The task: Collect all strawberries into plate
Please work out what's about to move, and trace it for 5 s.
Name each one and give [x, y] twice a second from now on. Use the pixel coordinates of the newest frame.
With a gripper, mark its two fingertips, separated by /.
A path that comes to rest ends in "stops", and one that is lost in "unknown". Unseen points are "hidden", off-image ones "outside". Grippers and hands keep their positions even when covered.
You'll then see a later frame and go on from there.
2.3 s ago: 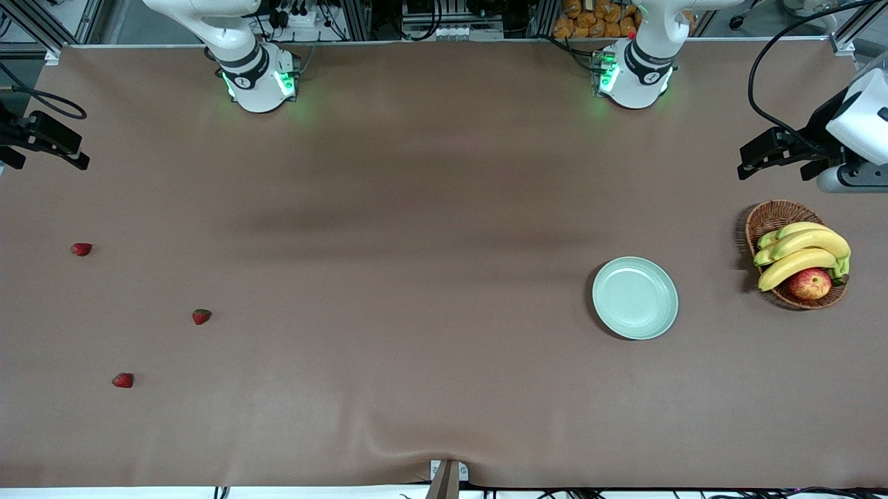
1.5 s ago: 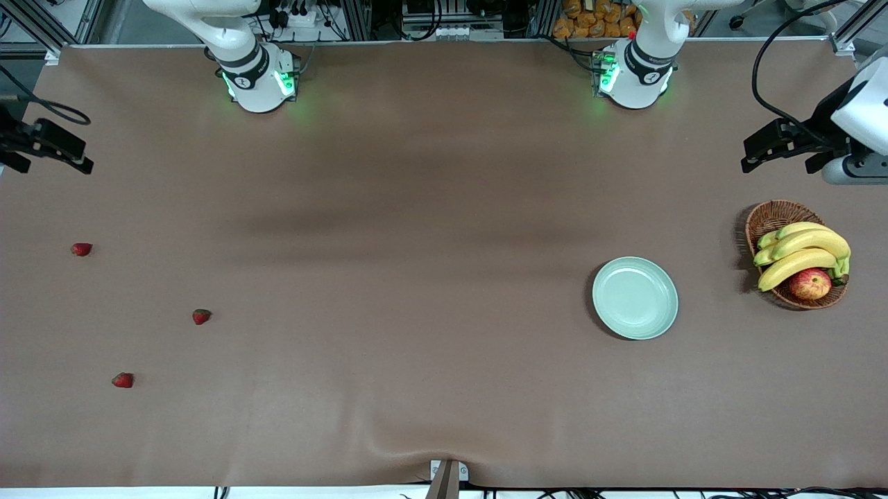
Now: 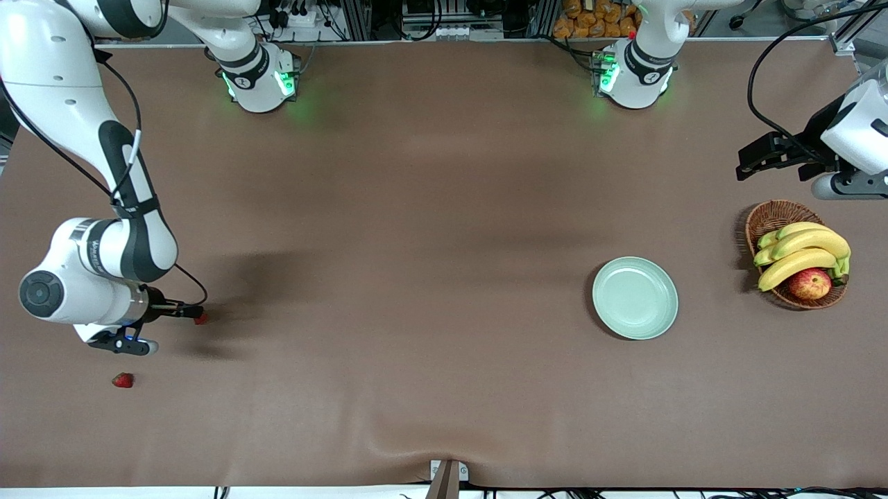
red strawberry: [201, 316] [201, 316] [201, 316] hidden hidden [361, 284] hidden hidden hidden hidden hidden
robot's left gripper: [740, 176]/[797, 176] [740, 176]/[797, 176] [751, 172]/[809, 170] [749, 172]/[806, 170] [747, 173]/[804, 171] [747, 174]/[805, 173] [747, 174]/[804, 173] [745, 178]/[802, 176] [688, 200]/[741, 193] [587, 237]/[634, 227] [495, 264]/[535, 252]
robot's right gripper: [164, 305]/[199, 312] [176, 310]/[210, 317] [183, 311]/[211, 317] [194, 312]/[206, 314] [208, 308]/[221, 308] [356, 281]/[368, 278] [450, 262]/[462, 257] [473, 256]/[484, 251] [462, 265]/[492, 251] [360, 315]/[398, 308] [243, 342]/[284, 336]

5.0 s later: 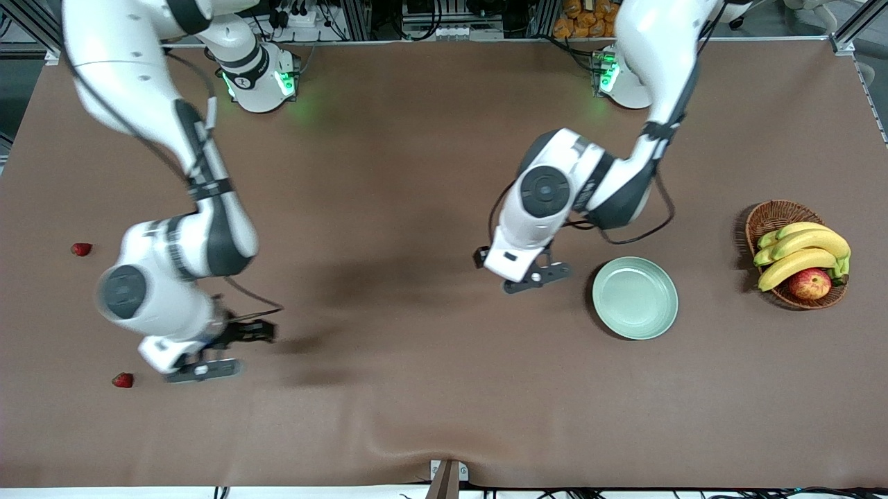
red strawberry: [124, 380] [124, 380] [124, 380] [124, 380] [124, 380] [125, 381] [126, 382] [174, 381] [297, 356] hidden hidden
robot's left gripper: [490, 265]/[529, 253] [475, 265]/[502, 256] [470, 264]/[493, 256] [479, 261]/[490, 256] [561, 272]/[573, 265] [616, 280]/[628, 273] [633, 289]/[643, 282] [639, 302]/[666, 284] [615, 295]/[651, 276] [600, 286]/[635, 266] [593, 278]/[628, 258]
robot's right gripper: [232, 344]/[273, 338] [126, 348]/[170, 338] [108, 365]/[150, 346] [94, 387]/[134, 360] [93, 395]/[133, 368] [98, 395]/[132, 372] [112, 390]/[126, 381] [155, 393]/[167, 381] [285, 368]/[295, 356] [412, 308]/[422, 298] [451, 296]/[461, 288]

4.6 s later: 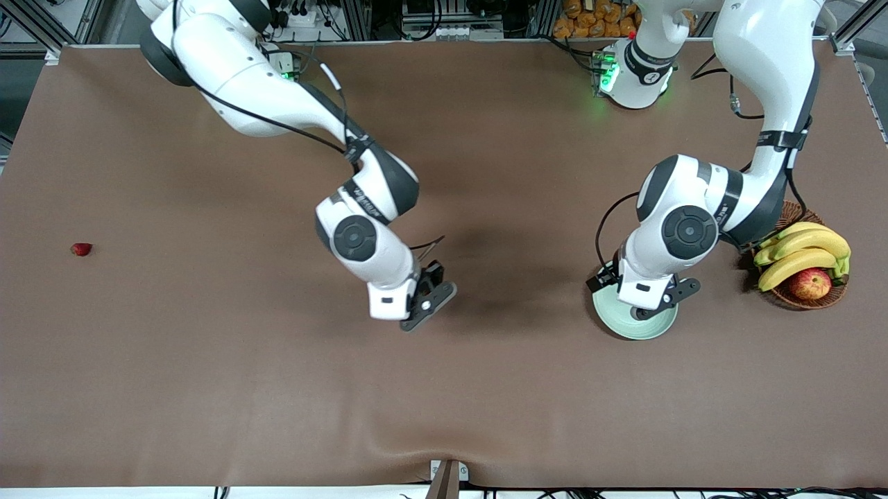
red strawberry: [82, 249] [82, 249] [82, 249] [82, 249] [82, 249] [82, 249] [82, 249] [82, 249] [82, 249] [82, 249] [90, 273]
robot's left gripper: [598, 284]/[633, 264] [589, 277]/[624, 257] [556, 280]/[586, 256] [487, 304]/[509, 274] [455, 307]/[473, 278] [457, 304]/[468, 285] [462, 312]/[468, 301] [520, 302]/[527, 291] [595, 281]/[604, 272] [629, 284]/[638, 275] [633, 292]/[654, 272]
robot's right gripper: [423, 303]/[433, 293] [454, 295]/[464, 287] [433, 314]/[461, 294] [323, 337]/[362, 322] [212, 319]/[251, 317] [119, 277]/[156, 280] [48, 244]/[85, 247] [53, 240]/[86, 242] [56, 245]/[89, 247] [70, 246]/[85, 247] [80, 263]/[92, 262]

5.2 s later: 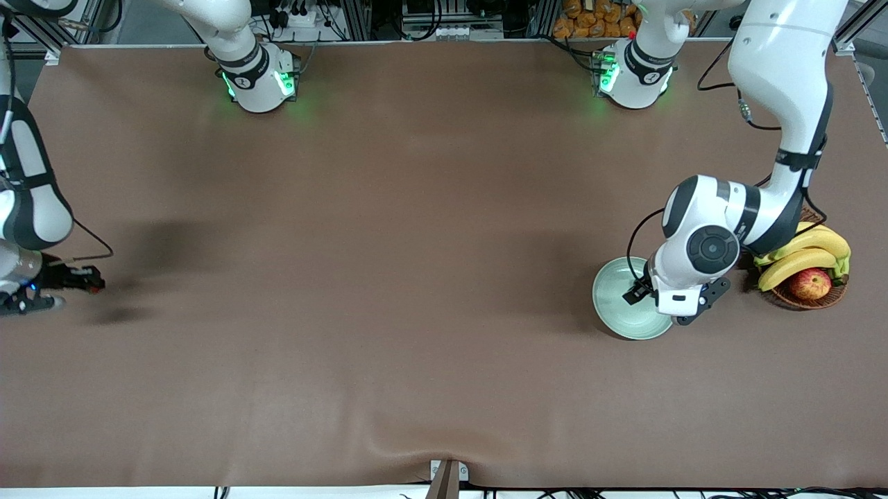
red strawberry: [94, 287] hidden hidden hidden hidden [454, 286] hidden hidden hidden hidden hidden
robot's left gripper: [633, 293]/[661, 268] [622, 281]/[654, 252] [601, 275]/[633, 246] [578, 271]/[609, 243] [548, 277]/[576, 248] [509, 283]/[534, 254] [468, 298]/[489, 266] [447, 295]/[468, 271] [448, 294]/[464, 275] [446, 296]/[460, 280] [448, 294]/[457, 286]
robot's right gripper: [90, 287]/[102, 285] [168, 326]/[180, 317] [301, 318]/[311, 307] [387, 298]/[396, 288] [427, 290]/[437, 280] [401, 314]/[431, 290] [300, 344]/[339, 321] [211, 316]/[256, 299] [116, 264]/[165, 255] [45, 212]/[99, 208] [38, 175]/[91, 177]

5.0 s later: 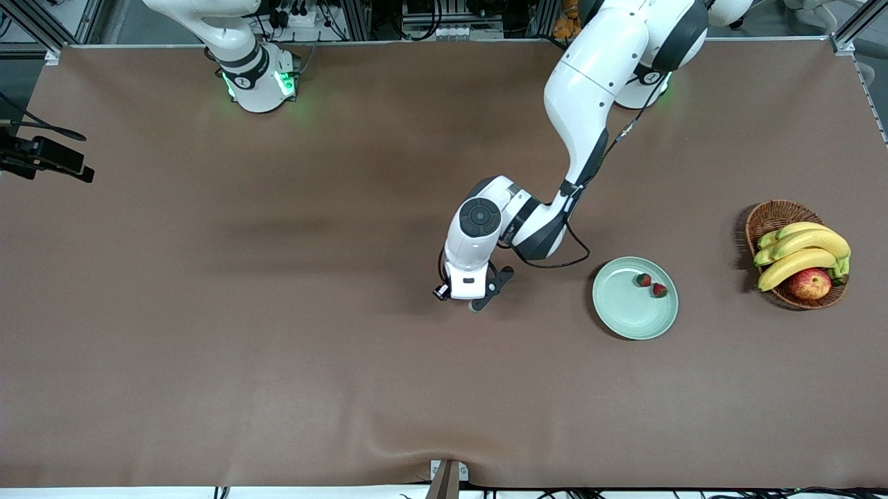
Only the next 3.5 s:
robot's left gripper: [448, 295]/[456, 286] [496, 310]/[506, 301] [598, 293]/[610, 286] [624, 292]/[644, 283] [645, 289]/[684, 273] [701, 251]/[751, 237] [738, 198]/[794, 191] [734, 179]/[791, 173]

